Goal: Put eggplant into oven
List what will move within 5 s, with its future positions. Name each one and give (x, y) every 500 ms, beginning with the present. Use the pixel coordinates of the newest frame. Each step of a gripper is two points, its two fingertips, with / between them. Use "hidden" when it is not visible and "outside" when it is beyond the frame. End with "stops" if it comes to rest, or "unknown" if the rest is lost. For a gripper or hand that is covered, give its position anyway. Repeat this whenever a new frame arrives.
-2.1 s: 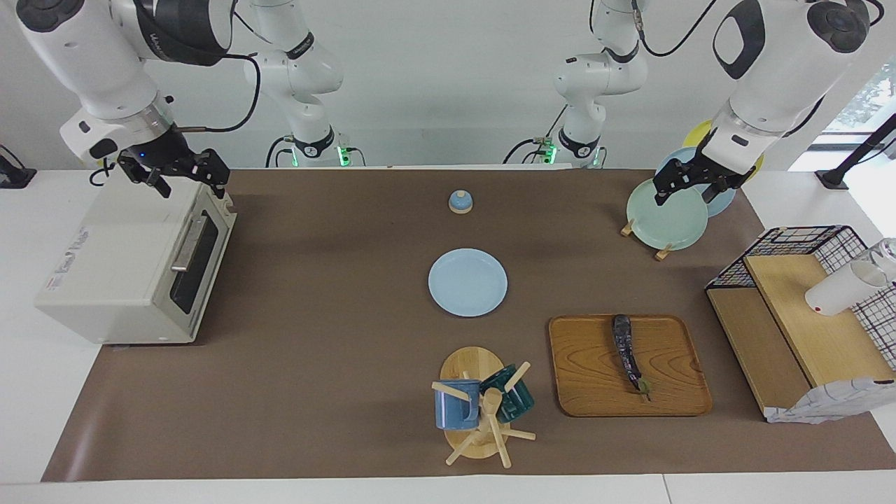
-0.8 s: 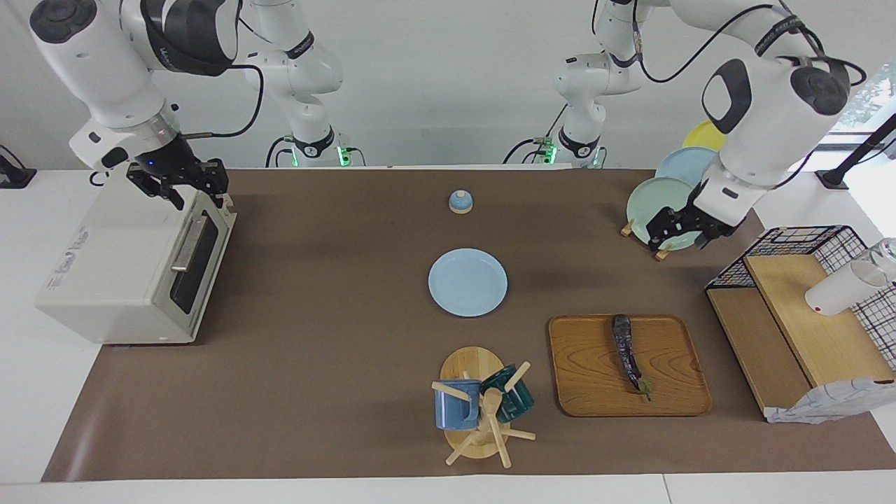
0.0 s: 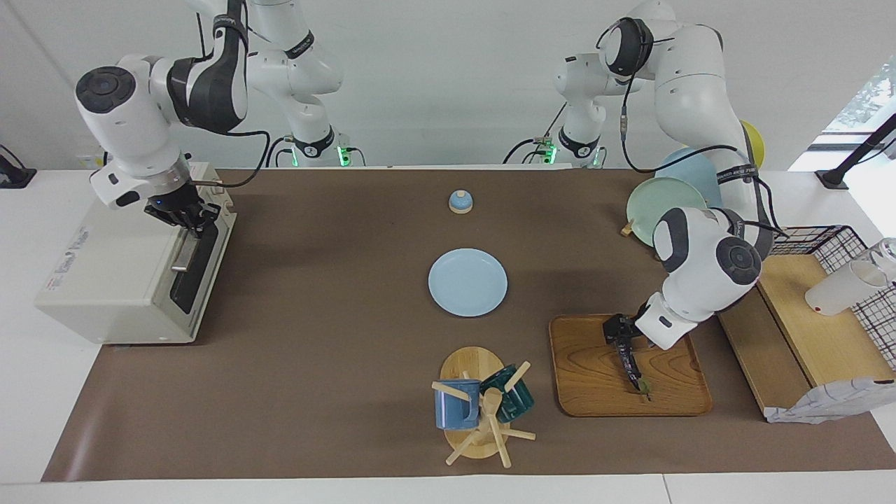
dark purple eggplant: (627, 354) (627, 354) (627, 356) (631, 343) (583, 312) (501, 282) (474, 276) stops
toaster oven door: (199, 262) (199, 262) (204, 264) (201, 263) (199, 262) (199, 262) (202, 263) (212, 267) (227, 272) (237, 279) (244, 283)
robot's left gripper: (611, 341)/(649, 344) (603, 338)/(641, 341) (604, 337)/(633, 339) (615, 335)/(633, 337) (565, 282)/(583, 282) (468, 267)/(485, 266) (454, 263)/(470, 263) (452, 268)/(472, 267) (500, 262)/(538, 260) (615, 251)/(657, 251) (637, 208)/(682, 207)
robot's right gripper: (198, 235)/(198, 235) (190, 239)/(191, 239) (214, 243)/(215, 243) (247, 268)/(248, 268) (244, 262)/(245, 262) (201, 234)/(201, 234) (192, 233)/(192, 233) (227, 241)/(228, 241) (264, 267)/(265, 267) (276, 277)/(276, 277) (314, 271)/(315, 271)

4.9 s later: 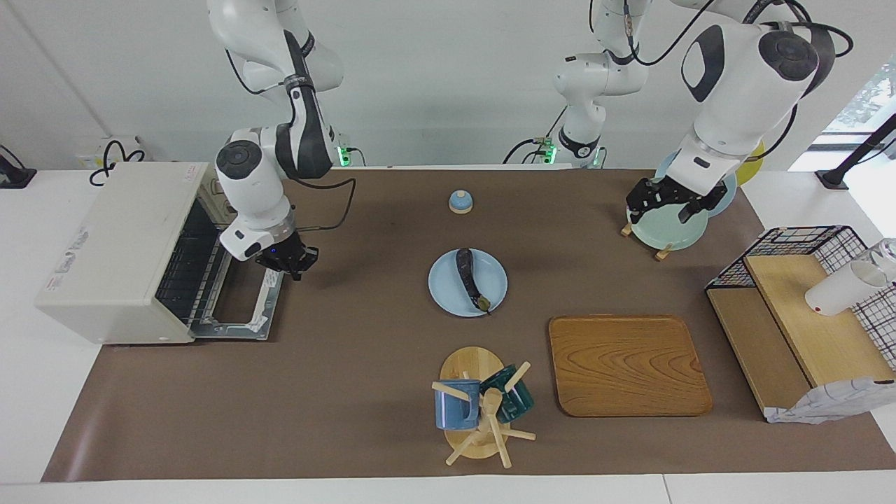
dark purple eggplant: (470, 280) (470, 280) (470, 280) (470, 280) (471, 280) (466, 278) (385, 264) (266, 262) (205, 256) (189, 257) (201, 250)
light blue plate: (468, 281) (468, 281) (468, 281) (468, 281) (467, 281) (462, 280) (390, 267) (266, 268) (219, 259) (198, 257) (203, 256)
robot's left gripper: (637, 219)/(681, 218) (641, 209)/(686, 207) (647, 208)/(692, 206) (652, 203)/(696, 201) stops
robot's right gripper: (299, 278)/(299, 278) (331, 264)/(346, 263) (416, 250)/(443, 245) (501, 275)/(519, 272) (500, 278)/(514, 275) (496, 273)/(497, 273) (429, 269)/(430, 270) (300, 268)/(301, 269) (253, 256)/(254, 257) (236, 257)/(237, 257) (235, 254)/(259, 255)

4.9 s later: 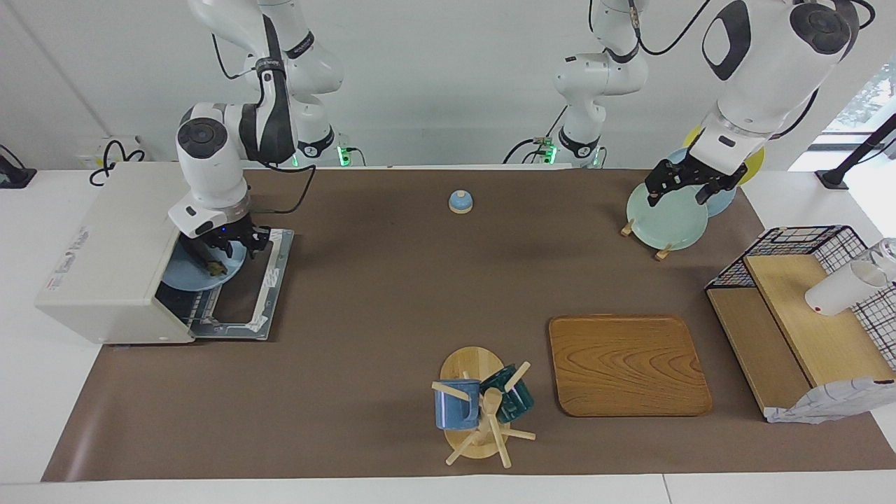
light blue plate: (203, 256) (203, 256) (203, 256) (203, 256) (193, 254) (181, 254) (169, 259) stops
toaster oven door: (244, 283) (244, 283) (244, 283) (244, 283) (230, 275) (214, 268) (199, 262) stops
robot's right gripper: (231, 256)/(251, 257) (285, 271)/(290, 271) (296, 288)/(296, 288) (285, 288)/(285, 288) (279, 283)/(280, 283) (218, 255)/(218, 255) (183, 243)/(202, 241) (173, 226)/(221, 221) (177, 221)/(228, 215) (174, 202)/(227, 199) (173, 201)/(224, 200)

